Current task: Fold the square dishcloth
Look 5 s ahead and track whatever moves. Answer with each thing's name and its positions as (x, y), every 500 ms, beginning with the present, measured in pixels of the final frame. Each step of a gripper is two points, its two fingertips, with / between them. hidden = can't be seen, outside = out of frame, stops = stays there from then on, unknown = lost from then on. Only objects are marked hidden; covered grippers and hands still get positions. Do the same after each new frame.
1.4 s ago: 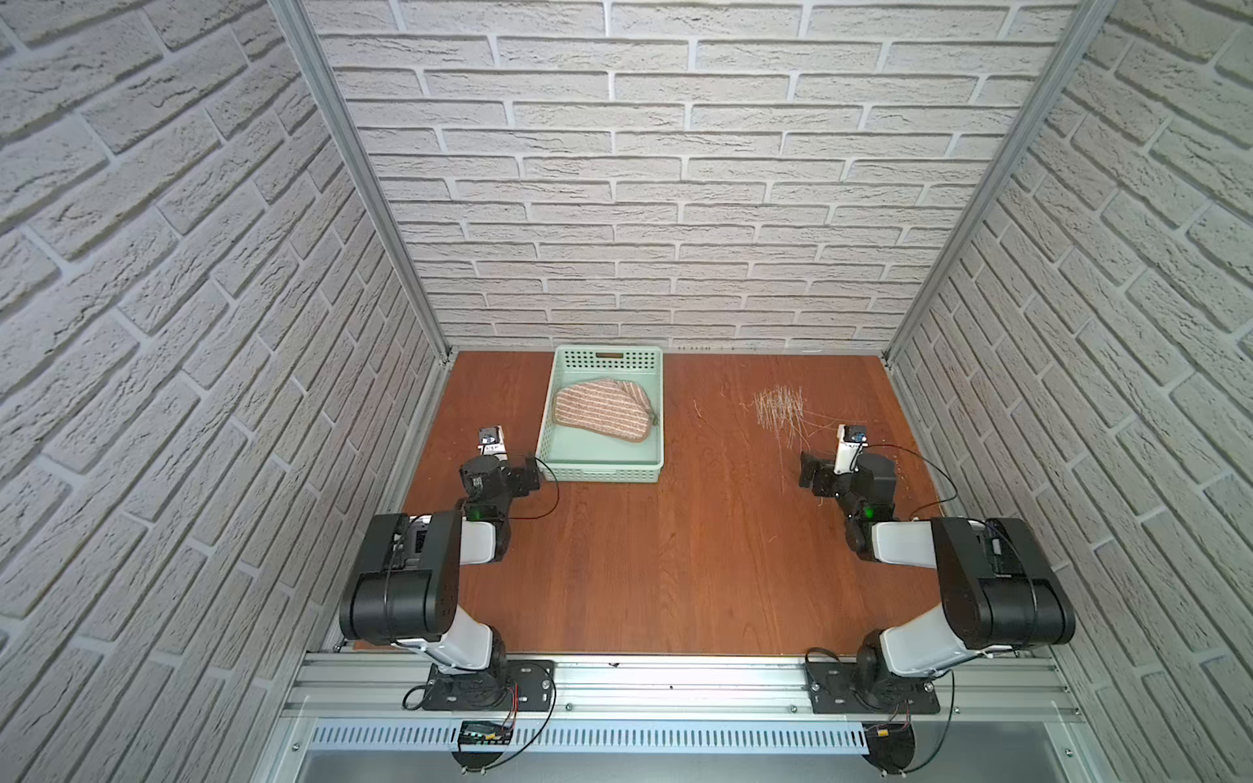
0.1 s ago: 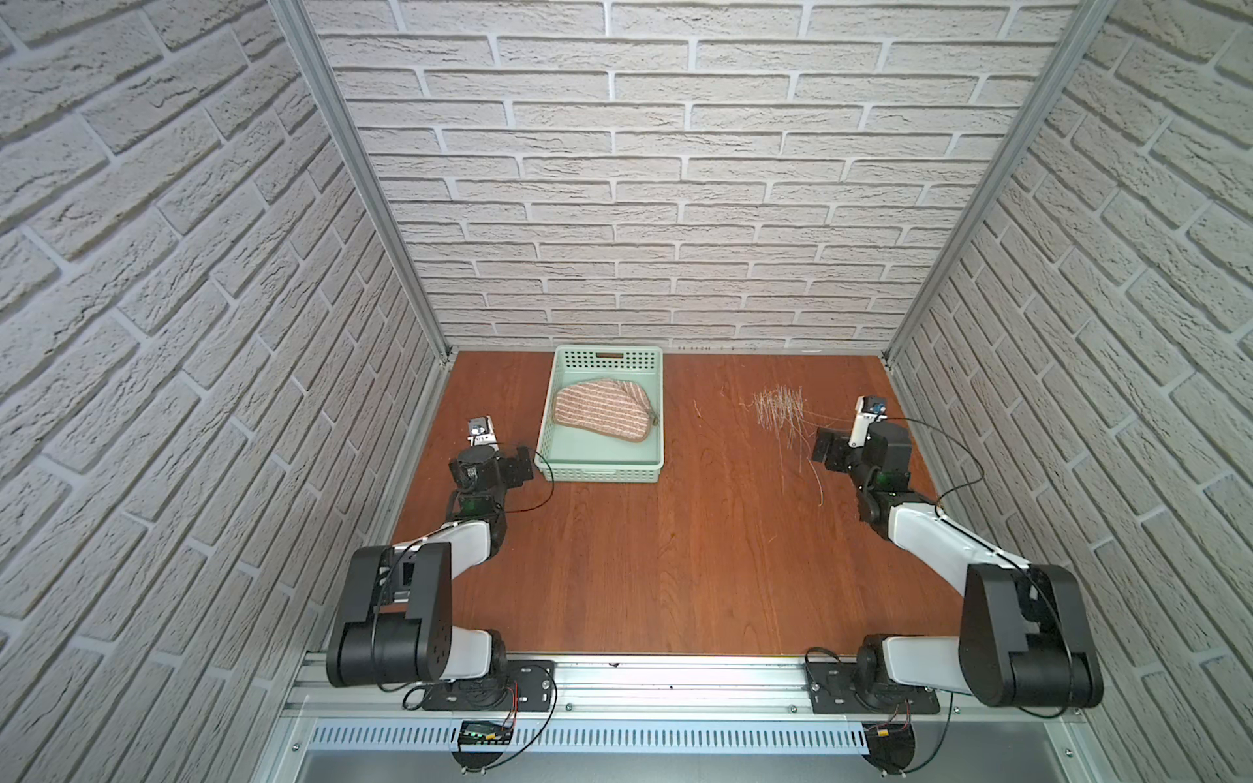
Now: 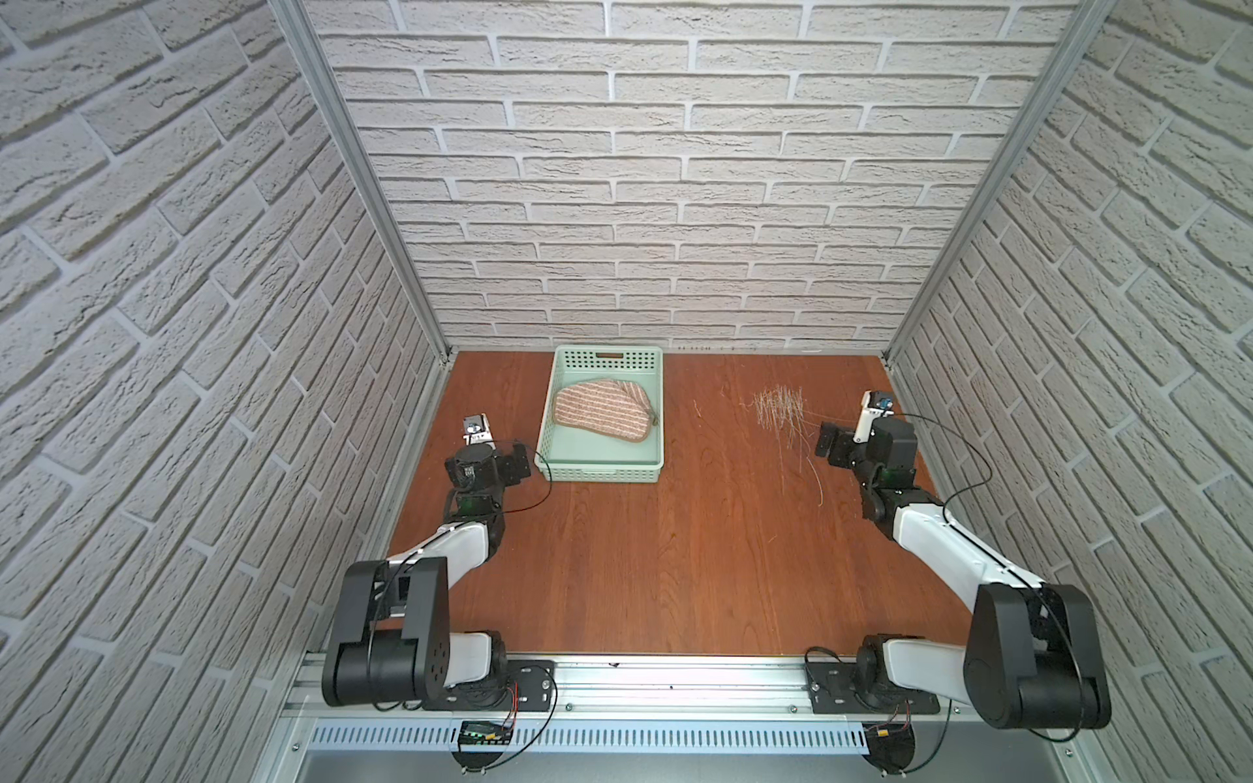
striped brown dishcloth: (605, 407) (605, 407) (605, 407) (605, 407) (605, 404) (605, 401) (658, 399) (734, 457) (764, 498) (773, 505) (781, 496)
robot's left gripper: (468, 453)/(515, 443) (438, 462)/(483, 435) (429, 483)/(471, 446) (437, 482)/(478, 447) (439, 482)/(480, 447) (439, 466)/(483, 433) (493, 429)/(542, 411) (577, 428)/(628, 434) (631, 450)/(678, 469) (698, 469)/(734, 501) (737, 464)/(763, 500)
robot's right gripper: (820, 424)/(867, 433) (725, 411)/(770, 409) (618, 427)/(644, 415) (609, 440)/(631, 427) (613, 428)/(613, 428) (603, 375)/(604, 375) (661, 339)/(661, 339) (759, 403)/(759, 403) (798, 461)/(798, 461) (783, 432)/(784, 432) (794, 431)/(811, 435)

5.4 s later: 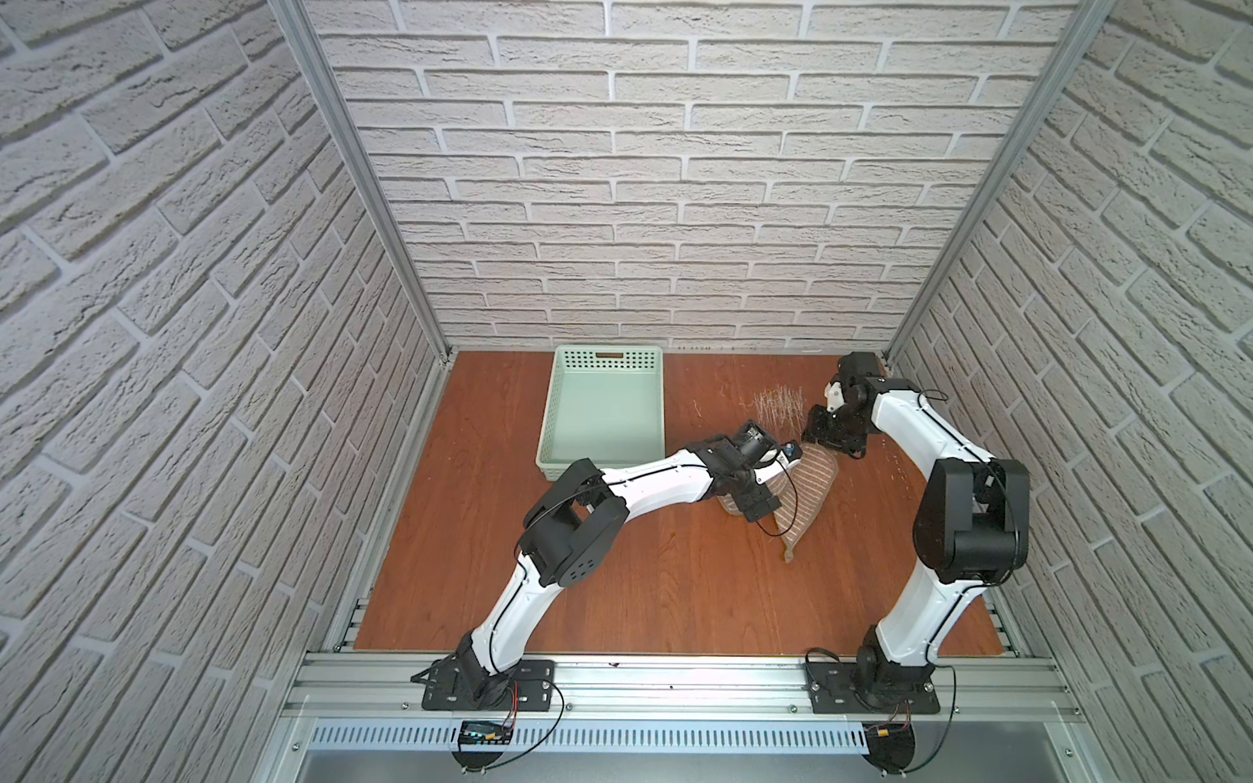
striped brown dishcloth: (791, 493) (787, 487) (760, 464) (740, 451) (731, 450) (738, 439) (755, 430) (761, 465) (748, 478) (739, 451) (735, 451)
robot's left gripper: (751, 466)/(773, 506) (772, 483)/(774, 486) (732, 434)/(733, 435) (711, 402)/(712, 403) (703, 417)/(704, 417) (699, 412)/(699, 412) (709, 367)/(710, 367) (714, 420)/(715, 420) (708, 410)/(709, 410) (696, 391)/(698, 391) (690, 408)/(691, 408)
robot's right gripper: (802, 436)/(823, 443) (801, 435)/(824, 442) (798, 419)/(822, 425) (784, 416)/(805, 422) (761, 410)/(780, 414) (772, 417)/(773, 417) (822, 372)/(823, 372) (850, 456)/(851, 456) (814, 454)/(815, 454) (790, 402)/(791, 402) (791, 414)/(791, 414)

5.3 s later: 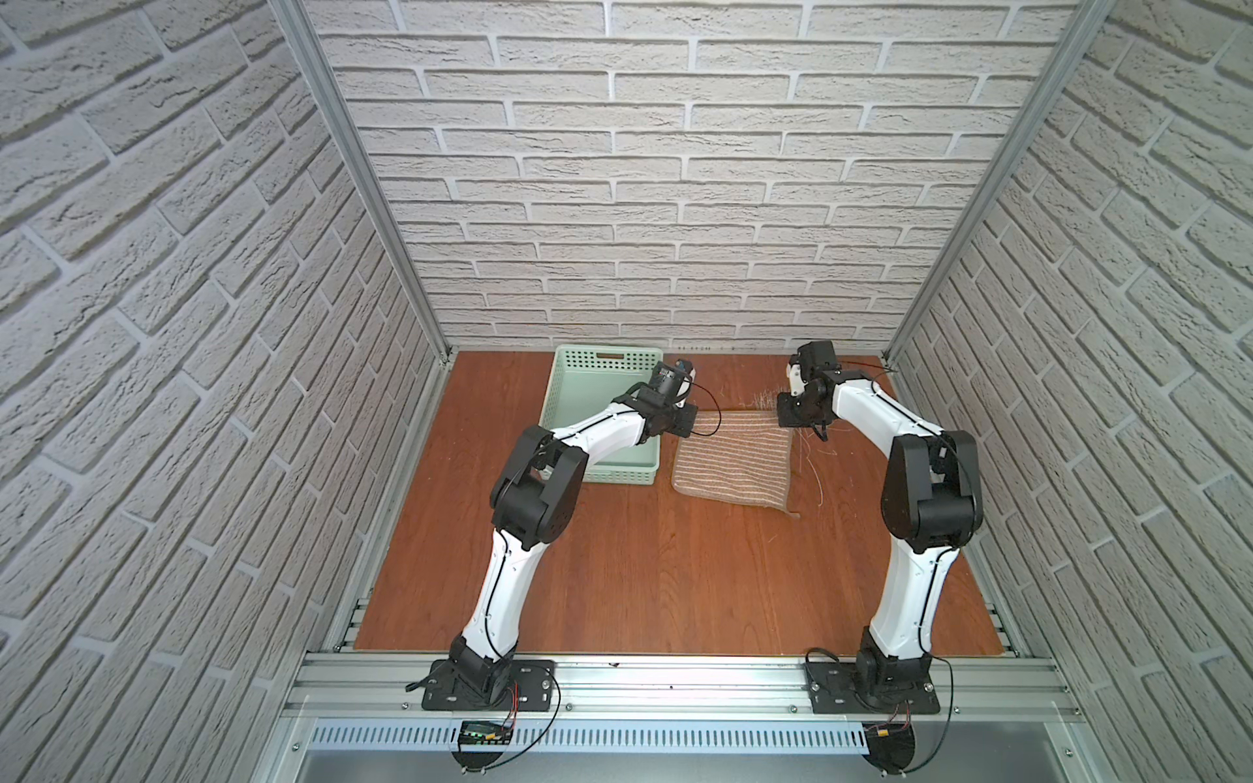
striped brown dishcloth: (734, 458) (728, 454) (730, 462) (733, 471) (735, 478) (737, 483) stops
robot's left gripper: (684, 416)/(685, 416) (675, 412)/(676, 412) (678, 422)/(679, 422) (680, 442)/(681, 442) (682, 448)/(683, 448) (681, 458)/(682, 458) (677, 461)/(684, 464) (677, 471)/(694, 478) (664, 471)/(685, 475) (683, 456)/(705, 461) (683, 479)/(694, 482)
robot's right gripper: (788, 414)/(789, 414) (776, 404)/(777, 404) (783, 424)/(784, 424) (788, 446)/(789, 446) (790, 460)/(791, 460) (792, 468)/(792, 468) (793, 479)/(797, 479) (787, 501)/(799, 502) (784, 513)/(801, 517) (792, 517)/(800, 520) (782, 515)/(792, 520)

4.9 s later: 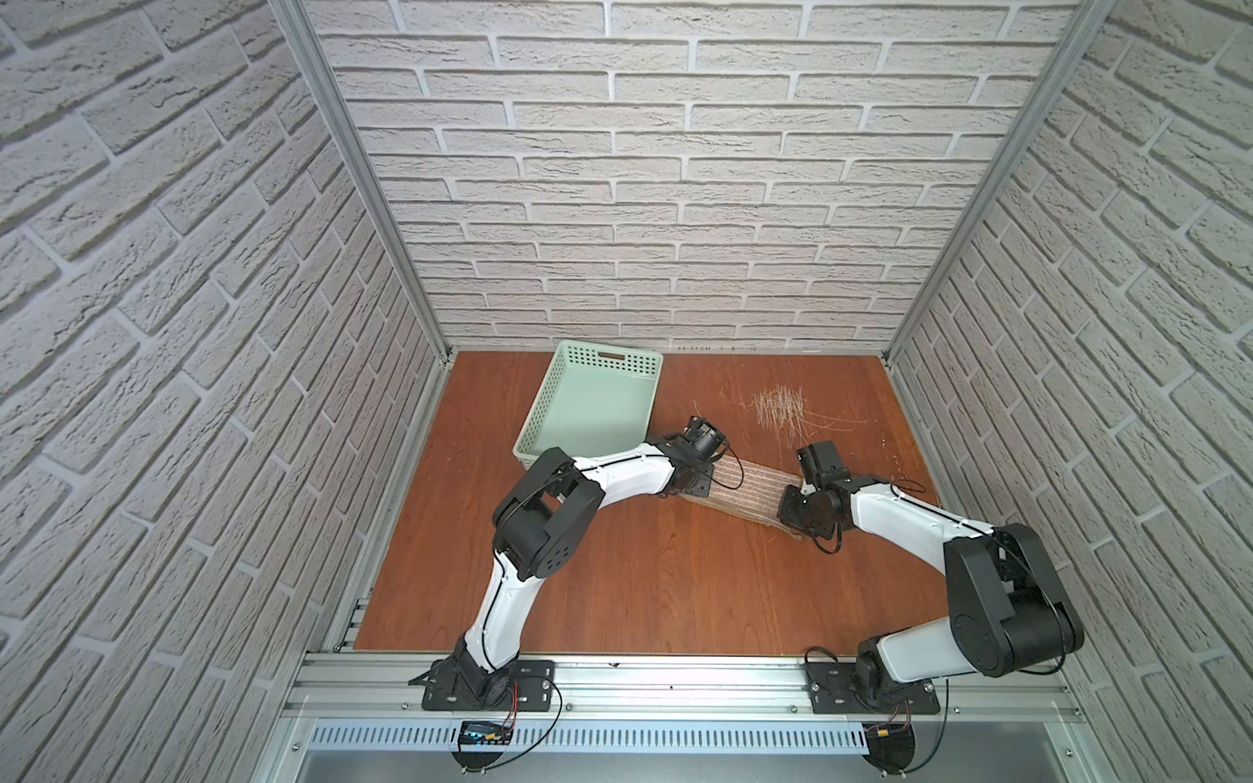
striped brown dishcloth: (744, 491) (740, 484) (736, 487) (736, 487) (736, 487) (735, 486) (730, 485) (720, 486) (715, 487) (727, 487) (728, 487)
robot's left gripper: (684, 477)/(698, 480) (671, 489)/(682, 490) (658, 490)/(680, 488) (664, 491)/(684, 488) (665, 495)/(678, 493) (669, 491)/(679, 488) (671, 488)/(672, 488) (655, 486)/(656, 486) (662, 470)/(663, 470) (703, 460)/(704, 460) (721, 473)/(722, 473)
robot's right gripper: (780, 516)/(789, 521) (785, 497)/(794, 502) (795, 492)/(806, 496) (792, 494)/(803, 499) (790, 493)/(800, 498) (790, 489)/(800, 493) (789, 484)/(799, 488) (778, 491)/(787, 495) (767, 492)/(776, 497) stops

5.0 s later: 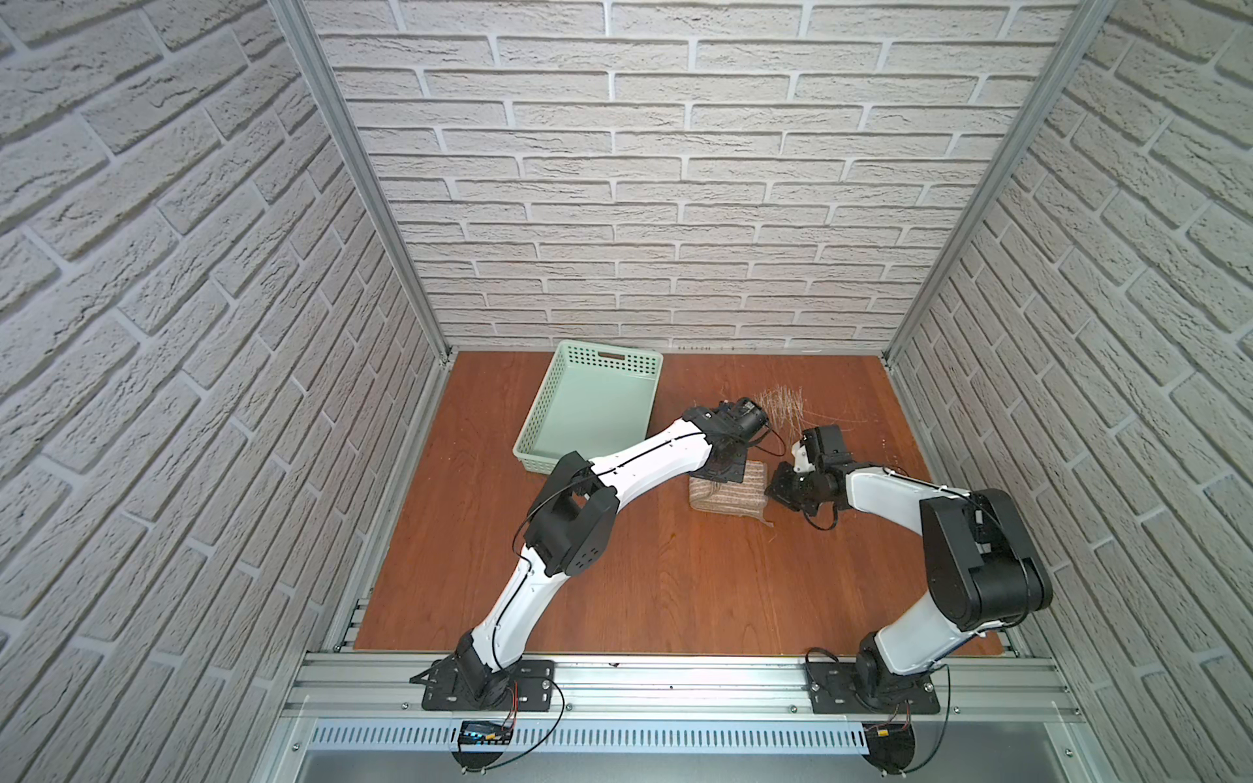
robot's left gripper: (720, 472)/(721, 473) (729, 478)/(730, 478) (738, 477)/(738, 477) (748, 478)/(749, 478) (753, 482)/(754, 482) (759, 484)/(760, 484) (758, 490)/(759, 490) (756, 488)/(766, 488) (766, 483)/(775, 481) (767, 476)/(772, 474) (771, 466)/(777, 464)

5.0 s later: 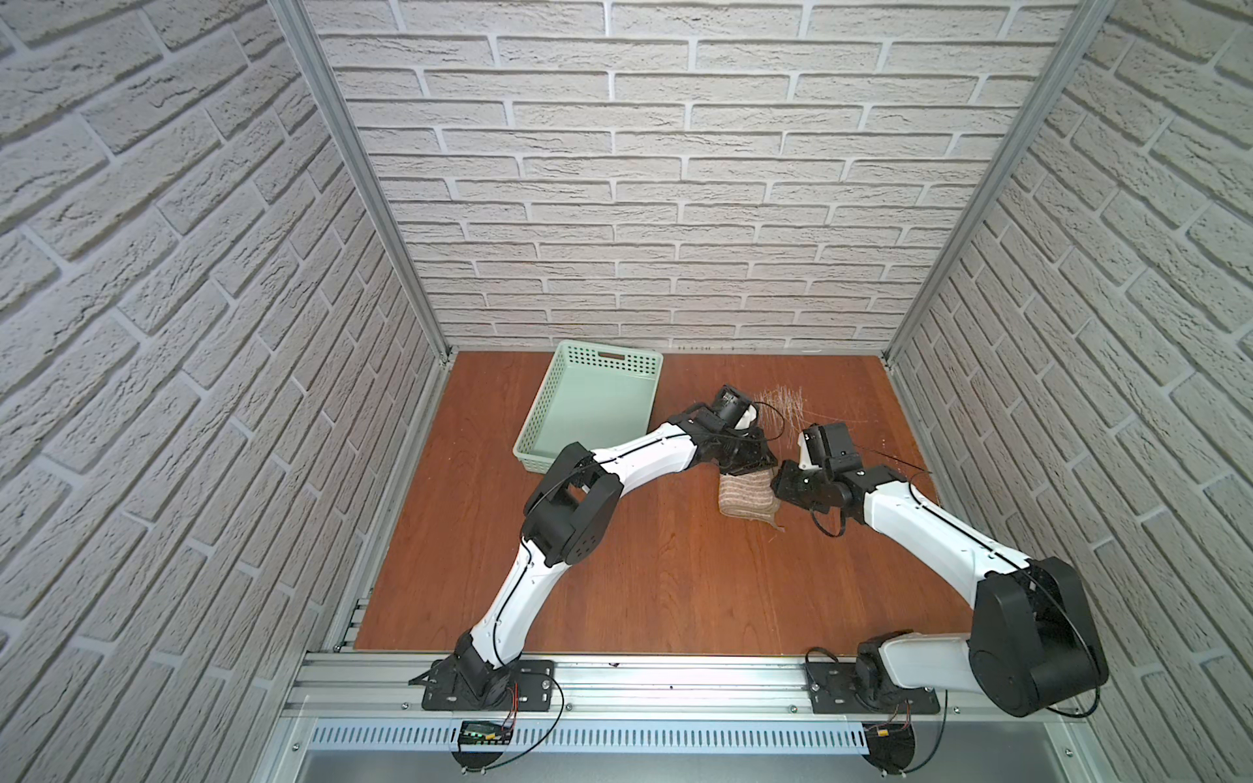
robot's left gripper: (771, 466)/(777, 464) (743, 461)/(749, 459) (730, 464)/(736, 462) (722, 473)/(727, 471) (721, 467)/(734, 464) (738, 467)/(748, 465) (753, 483)/(761, 481) (751, 504)/(758, 502) (751, 504)/(758, 503) (750, 504)/(758, 502) (747, 494)/(773, 490)
robot's right gripper: (770, 484)/(782, 489) (762, 489)/(773, 493) (770, 501)/(771, 501) (771, 502)/(775, 503) (785, 492)/(796, 495) (774, 466)/(782, 469) (772, 469)/(775, 471) (773, 471)/(777, 473) (771, 476)/(775, 477) (778, 512)/(781, 513) (784, 493)/(793, 496)

